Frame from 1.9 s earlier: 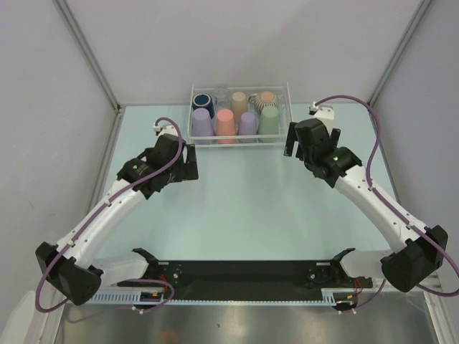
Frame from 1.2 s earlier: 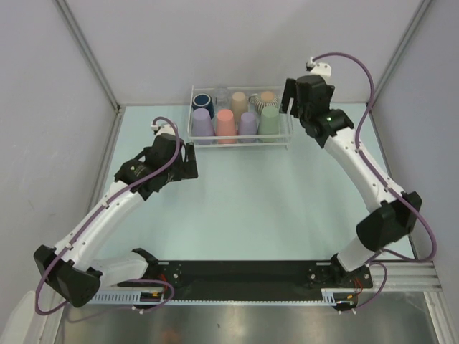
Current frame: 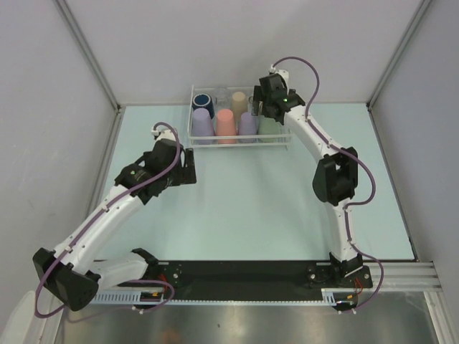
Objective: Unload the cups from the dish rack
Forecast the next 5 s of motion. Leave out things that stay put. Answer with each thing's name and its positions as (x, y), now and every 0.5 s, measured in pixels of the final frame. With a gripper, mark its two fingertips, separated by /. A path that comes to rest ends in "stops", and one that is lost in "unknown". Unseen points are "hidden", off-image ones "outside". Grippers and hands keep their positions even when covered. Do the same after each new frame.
green cup: (269, 124) (269, 124) (269, 124) (270, 123) (271, 113) (271, 113) (264, 143) (257, 161) (249, 166) (254, 157) (247, 159)
robot's left gripper: (164, 176)/(191, 174) (165, 177)/(192, 175) (166, 177)/(193, 176) (166, 177)/(193, 176) (167, 177)/(193, 175) (176, 172)/(200, 166) (211, 165)/(223, 156) (224, 152)/(228, 146) (228, 154)/(229, 149) stops
robot's right gripper: (259, 111)/(282, 113) (259, 111)/(280, 113) (263, 111)/(280, 113) (265, 110)/(281, 112) (268, 94)/(285, 96) (276, 95)/(291, 102) (277, 127)/(283, 134) (267, 147)/(273, 151) (259, 149)/(265, 155) (264, 142)/(270, 147) (259, 141)/(265, 146)

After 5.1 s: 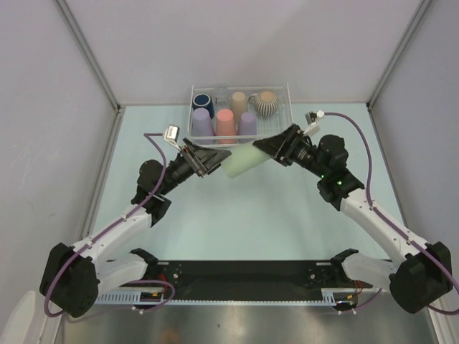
green cup: (245, 159) (237, 156) (225, 155) (165, 161) (161, 171) (161, 174) (162, 175) (162, 175) (162, 175) hidden hidden
robot's left gripper: (229, 156)/(230, 151) (231, 156)/(231, 156) (223, 153)/(223, 153) (172, 163)/(172, 163) (170, 171)/(171, 171) (171, 172)/(171, 172) (165, 174)/(175, 171) (158, 164)/(173, 160) (156, 160)/(175, 155) (162, 175)/(182, 172) (162, 178)/(182, 175)
robot's right gripper: (255, 142)/(261, 147) (248, 140)/(253, 146) (265, 131)/(283, 140) (308, 164)/(336, 171) (310, 170)/(338, 176) (305, 170)/(332, 175) (304, 171)/(331, 176) (303, 170)/(330, 175) (285, 155)/(310, 159) (244, 116)/(269, 116) (241, 116)/(264, 116)

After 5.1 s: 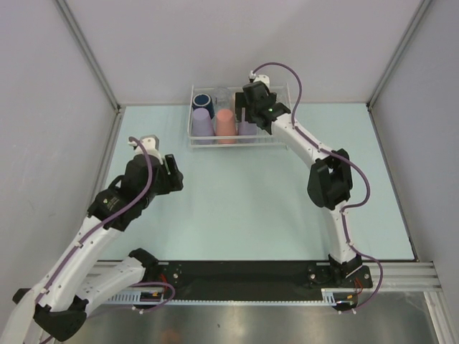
small purple cup: (247, 128) (247, 128) (247, 128) (248, 124) (255, 118) (270, 130) (270, 164) (255, 172) (247, 174) (251, 168) (246, 173)
robot's left gripper: (162, 178)/(182, 175) (162, 183)/(181, 179) (162, 183)/(182, 179) (163, 183)/(182, 180) (173, 180)/(192, 176) (201, 176)/(213, 170) (218, 169)/(225, 164) (228, 170)/(233, 166) (233, 176)/(236, 172) stops
robot's right gripper: (241, 116)/(264, 115) (239, 122)/(260, 121) (241, 121)/(256, 121) (242, 122)/(257, 121) (250, 99)/(267, 100) (276, 122)/(284, 128) (281, 157)/(280, 162) (266, 165)/(266, 170) (253, 167)/(254, 173) (262, 160)/(263, 165) (254, 166)/(255, 170)

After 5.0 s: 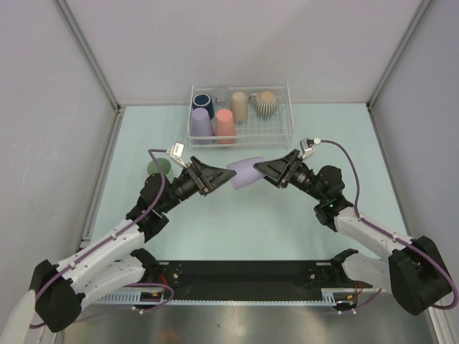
small purple cup: (246, 173) (241, 171) (235, 170) (223, 165) (200, 163) (192, 165) (193, 168) stops
robot's left gripper: (231, 176)/(235, 172) (233, 174)/(234, 174) (233, 170)/(233, 170) (228, 175)/(228, 175) (207, 158)/(207, 158) (200, 168)/(200, 168) (203, 170)/(203, 170) (199, 169)/(199, 169) (200, 170)/(200, 170) (195, 170)/(204, 170) (196, 146)/(212, 147)
robot's right gripper: (255, 165)/(256, 169) (248, 167)/(249, 171) (246, 163)/(247, 168) (270, 138)/(282, 147) (285, 156)/(310, 164) (289, 167)/(314, 173) (287, 171)/(313, 176) stops

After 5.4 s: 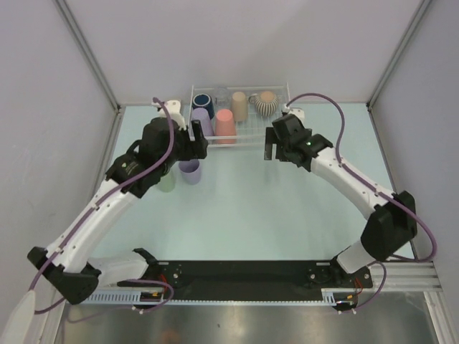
salmon pink cup: (226, 126) (226, 126) (226, 126) (226, 126) (226, 126) (227, 123) (227, 118) (235, 112) (259, 123) (275, 141) (273, 157)
robot's left gripper: (183, 142)/(206, 142) (164, 159)/(189, 157) (163, 169)/(187, 166) (162, 172)/(186, 169) (162, 175)/(185, 172) (162, 176)/(185, 173) (164, 178)/(187, 175) (174, 173)/(196, 168) (204, 164)/(221, 159) (230, 166)/(240, 160) (241, 161)/(247, 157)
robot's right gripper: (271, 153)/(297, 154) (235, 113)/(260, 113) (217, 119)/(240, 116) (216, 121)/(238, 117) (217, 121)/(232, 118) (217, 122)/(233, 118) (218, 114)/(234, 111) (233, 96)/(252, 94) (278, 112)/(292, 117) (286, 135)/(285, 142) (285, 150)/(282, 155)

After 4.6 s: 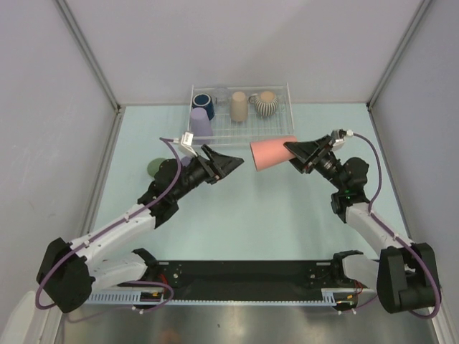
salmon pink cup: (273, 153) (273, 158) (270, 160) (263, 161) (256, 156) (238, 146) (224, 154) (219, 163) (218, 162) (219, 165) (220, 165)
robot's left gripper: (234, 165)/(242, 160) (241, 160)/(247, 156) (243, 157)/(248, 153) (255, 164)/(260, 161) (259, 161)/(259, 161) (250, 145)/(250, 145) (235, 165)/(235, 165) (227, 164)/(227, 164) (228, 164)/(228, 164) (229, 168)/(229, 168) (225, 167)/(234, 170)
robot's right gripper: (285, 143)/(284, 151) (285, 150)/(283, 156) (280, 152)/(279, 158) (271, 153)/(271, 160) (272, 149)/(270, 156) (283, 125)/(296, 136) (301, 158)/(325, 168) (303, 163)/(328, 173) (302, 164)/(327, 173) (301, 168)/(326, 176) (302, 168)/(328, 176)

